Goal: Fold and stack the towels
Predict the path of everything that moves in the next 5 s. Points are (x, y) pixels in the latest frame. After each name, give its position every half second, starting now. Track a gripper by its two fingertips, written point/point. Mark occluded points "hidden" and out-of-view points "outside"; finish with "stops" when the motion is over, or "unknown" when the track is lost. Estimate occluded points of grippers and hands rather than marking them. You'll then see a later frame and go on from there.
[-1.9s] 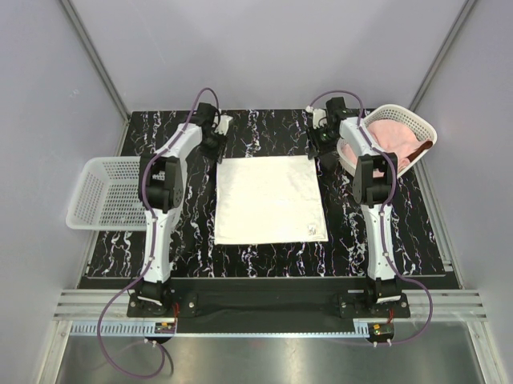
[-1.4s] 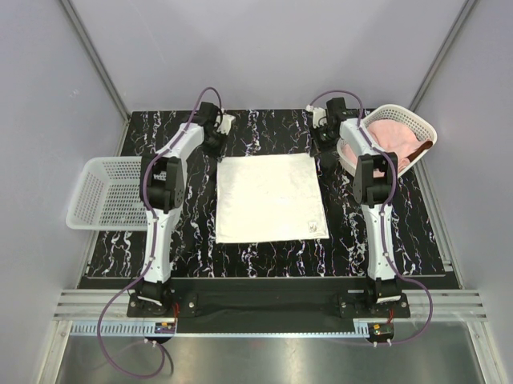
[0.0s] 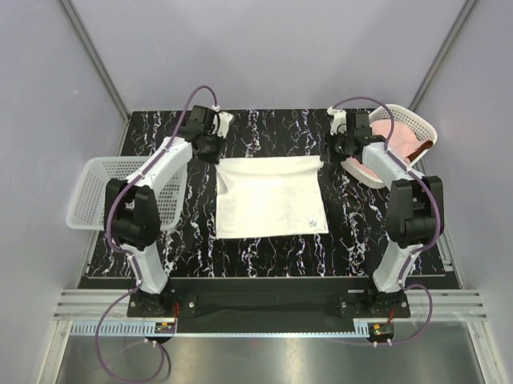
white towel: (270, 197) (272, 205) (272, 209) (272, 212) (273, 212) (273, 212) (272, 214) (272, 214) (271, 211) stops
robot's left gripper: (217, 161)/(217, 161) (220, 175)/(220, 175) (216, 189)/(216, 189) (215, 205)/(215, 205) (204, 218)/(217, 222) (213, 222)/(225, 222) (213, 228)/(221, 228) (219, 196)/(232, 196) (218, 194)/(230, 193) (222, 199)/(234, 199) (217, 227)/(227, 227)
robot's right gripper: (322, 159)/(322, 159) (326, 178)/(326, 178) (329, 193)/(329, 193) (329, 213)/(329, 213) (329, 222)/(335, 225) (325, 217)/(332, 223) (327, 228)/(329, 230) (325, 206)/(328, 208) (319, 197)/(320, 197) (314, 198)/(316, 199) (310, 228)/(311, 229)

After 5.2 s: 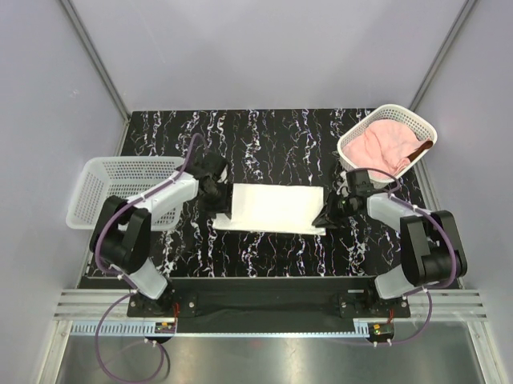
white towel: (271, 209) (271, 209) (271, 209) (271, 209) (271, 209) (263, 209) (248, 210) (216, 207) (180, 197) (161, 194) (150, 194)
robot's left gripper: (216, 217)/(230, 217) (204, 211)/(220, 210) (210, 211)/(225, 210) (211, 210)/(226, 208) (221, 208)/(223, 208) (215, 210)/(215, 210) (199, 203)/(199, 203) (172, 192)/(172, 192) (129, 183)/(129, 183) (106, 191)/(106, 191) (98, 192)/(98, 192)
robot's right gripper: (313, 224)/(315, 225) (316, 226)/(318, 228) (315, 212)/(323, 215) (314, 213)/(325, 218) (312, 213)/(328, 219) (311, 211)/(329, 219) (310, 211)/(329, 219) (310, 212)/(328, 219) (309, 211)/(327, 218) (309, 206)/(326, 212) (308, 205)/(324, 210)

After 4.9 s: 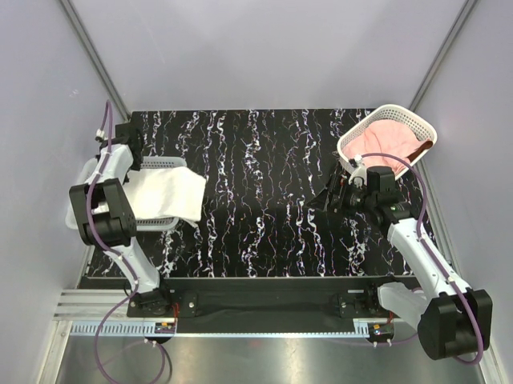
white towel: (152, 194) (134, 198) (130, 198) stops
pink towel: (383, 148) (383, 148) (383, 148) (383, 148) (383, 148) (383, 148) (383, 148) (383, 148) (383, 148) (385, 144) (383, 118)
robot's left gripper: (99, 192)/(99, 192) (91, 191)/(91, 191) (81, 190)/(85, 190) (88, 183)/(104, 180) (128, 195)/(132, 194) (161, 199)/(163, 199) (161, 194)/(166, 193) (166, 194)/(172, 192) (209, 165)/(225, 166) (225, 178)/(241, 182) (224, 174)/(243, 179)
robot's right gripper: (308, 205)/(325, 210) (307, 205)/(324, 210) (306, 206)/(322, 211) (307, 206)/(323, 211) (308, 204)/(325, 210) (310, 198)/(328, 204) (311, 182)/(330, 190) (313, 152)/(334, 161) (350, 124)/(373, 133) (383, 146)/(393, 149) (405, 91)/(405, 91)

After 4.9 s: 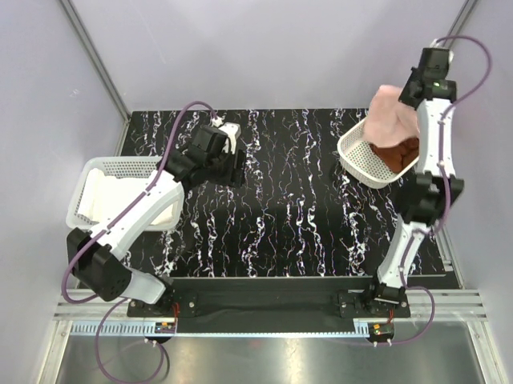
pink towel: (393, 117) (321, 137) (269, 224) (269, 224) (269, 224) (269, 224) (269, 224) (269, 225) (269, 226) (274, 226) (277, 223)
robot's left gripper: (225, 176)/(244, 181) (202, 166)/(225, 167) (213, 201)/(232, 204) (218, 225)/(236, 225) (214, 224)/(230, 222) (207, 216)/(224, 213) (205, 216)/(222, 214) (204, 216)/(222, 214) (212, 206)/(229, 208) (233, 203)/(246, 212) (240, 207)/(252, 221)
robot's right gripper: (407, 100)/(407, 100) (319, 134)/(319, 134) (301, 191)/(317, 197) (303, 214)/(312, 217) (275, 247)/(283, 244) (279, 264)/(286, 259) (272, 269)/(281, 261) (277, 267)/(279, 265) (280, 249)/(280, 249) (298, 207)/(298, 207) (300, 200)/(300, 200)

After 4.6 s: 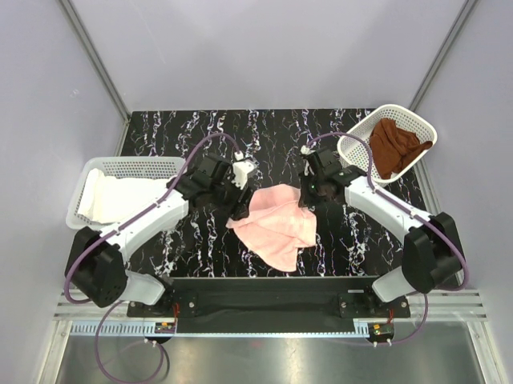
pink towel: (275, 226) (278, 222) (282, 218) (284, 213) (282, 197) (280, 180) (283, 184) (290, 194) (284, 186) (266, 165) (263, 162)
robot's left gripper: (237, 204)/(249, 215) (240, 207)/(253, 221) (242, 206)/(253, 221) (237, 201)/(246, 211) (241, 195)/(241, 195) (231, 118)/(231, 118) (231, 121)/(231, 121) (227, 147)/(227, 147) (240, 87)/(240, 87) (218, 62)/(218, 62) (230, 81)/(230, 81)
robot's right gripper: (300, 205)/(300, 205) (300, 196)/(300, 196) (300, 189)/(300, 189) (298, 187)/(298, 187) (302, 182)/(302, 182) (345, 126)/(345, 126) (357, 123)/(357, 123) (361, 141)/(361, 141) (379, 86)/(379, 86) (303, 63)/(303, 63) (303, 73)/(303, 73)

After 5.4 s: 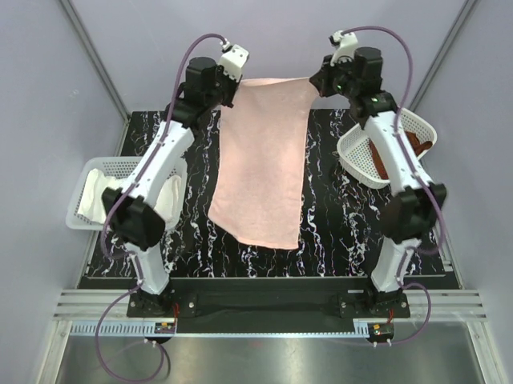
pink towel: (262, 163) (267, 183) (228, 203) (254, 216) (250, 225) (249, 228) (249, 228) (249, 228) (251, 225) (257, 210) (270, 214)
robot's left gripper: (233, 83)/(233, 83) (219, 126)/(219, 126) (244, 95)/(244, 95) (245, 126)/(245, 126) (225, 148)/(225, 148) (225, 153)/(225, 153) (226, 155)/(226, 155) (225, 156)/(225, 156) (225, 158)/(225, 158) (213, 129)/(213, 129) (223, 161)/(223, 161)
robot's right gripper: (311, 78)/(311, 78) (377, 147)/(377, 147) (339, 117)/(342, 114) (308, 146)/(315, 146) (252, 185)/(258, 185) (237, 201)/(244, 200) (232, 207)/(239, 206) (236, 209)/(244, 209) (236, 213)/(236, 213) (296, 164)/(296, 164) (358, 172)/(358, 172)

